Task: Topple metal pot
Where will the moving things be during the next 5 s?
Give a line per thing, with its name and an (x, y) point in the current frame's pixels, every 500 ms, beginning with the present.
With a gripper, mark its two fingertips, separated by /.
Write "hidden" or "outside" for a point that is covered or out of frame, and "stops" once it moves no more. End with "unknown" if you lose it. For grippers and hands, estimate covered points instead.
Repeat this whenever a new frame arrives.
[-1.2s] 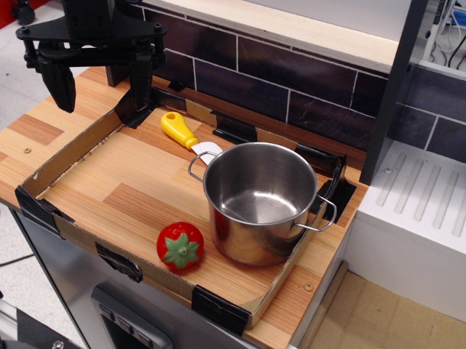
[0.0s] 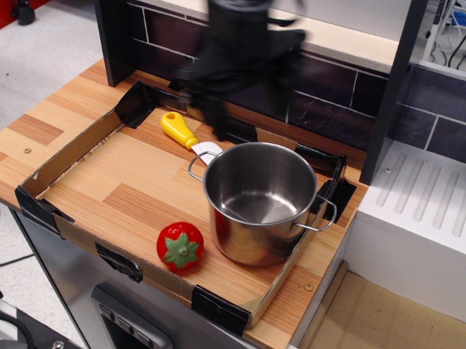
metal pot: (260, 204) (260, 204) (260, 204) (260, 204) (262, 202) (266, 198) (271, 194) (273, 180) (240, 147) (148, 110) (111, 132)
black robot gripper: (219, 138)/(281, 114) (258, 160)/(311, 135) (296, 182)/(341, 155) (302, 183)/(347, 156) (307, 181)/(346, 158) (310, 177)/(336, 161) (313, 172)/(326, 164) (316, 156)/(324, 151) (282, 121)/(291, 116) (183, 85)/(192, 80) (147, 113)/(155, 108)

